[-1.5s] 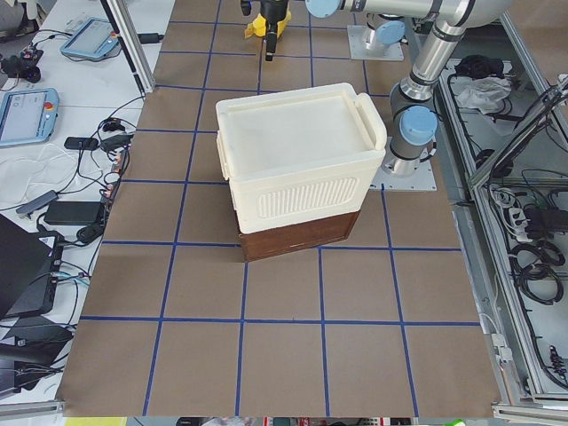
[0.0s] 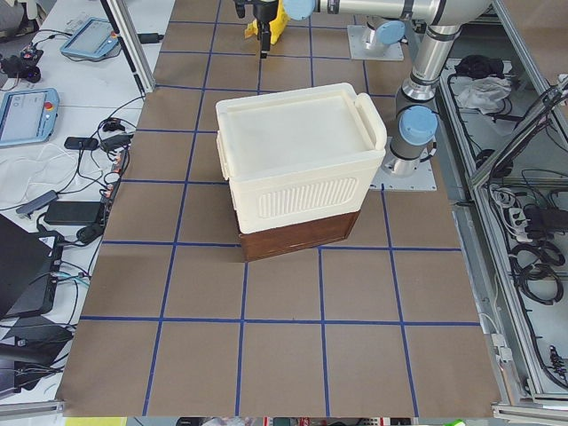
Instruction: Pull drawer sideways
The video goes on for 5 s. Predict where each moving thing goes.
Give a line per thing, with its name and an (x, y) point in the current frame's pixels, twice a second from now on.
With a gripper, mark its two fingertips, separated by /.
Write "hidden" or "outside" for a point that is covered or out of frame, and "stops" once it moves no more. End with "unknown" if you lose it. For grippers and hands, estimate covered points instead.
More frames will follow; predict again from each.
black two-finger gripper: (264, 58)/(265, 52) (268, 75)/(266, 72) (272, 92)/(267, 90) (272, 107)/(268, 104) (272, 121)/(269, 117) (271, 132)/(268, 127) (269, 140)/(266, 134) (267, 145)/(264, 139) (265, 149)/(263, 143) stops

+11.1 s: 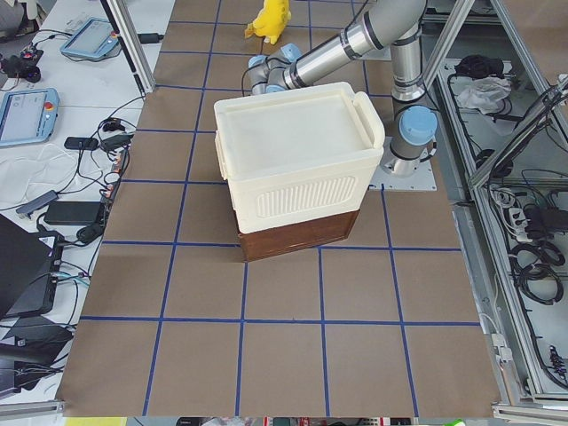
black two-finger gripper: (264, 145)/(262, 142) (264, 144)/(262, 141) (264, 141)/(262, 138) (263, 138)/(261, 135) (263, 134)/(261, 132) (263, 130)/(262, 127) (264, 129)/(262, 125) (264, 129)/(262, 124) (265, 127)/(262, 121) (266, 112)/(264, 107) (267, 88)/(265, 83)

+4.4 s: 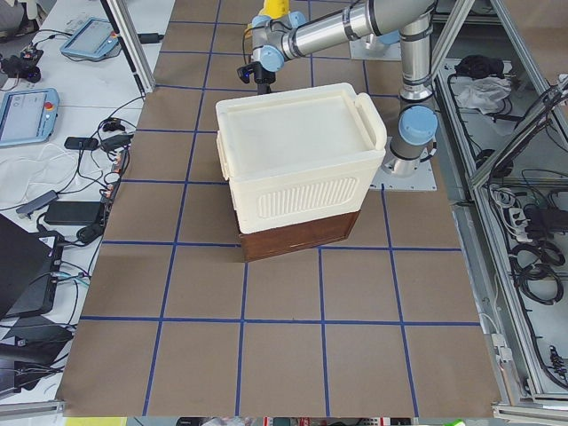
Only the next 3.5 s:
black two-finger gripper: (266, 115)/(264, 110) (267, 91)/(265, 86) (268, 71)/(267, 66) (271, 62)/(271, 57) (270, 63)/(272, 58) stops

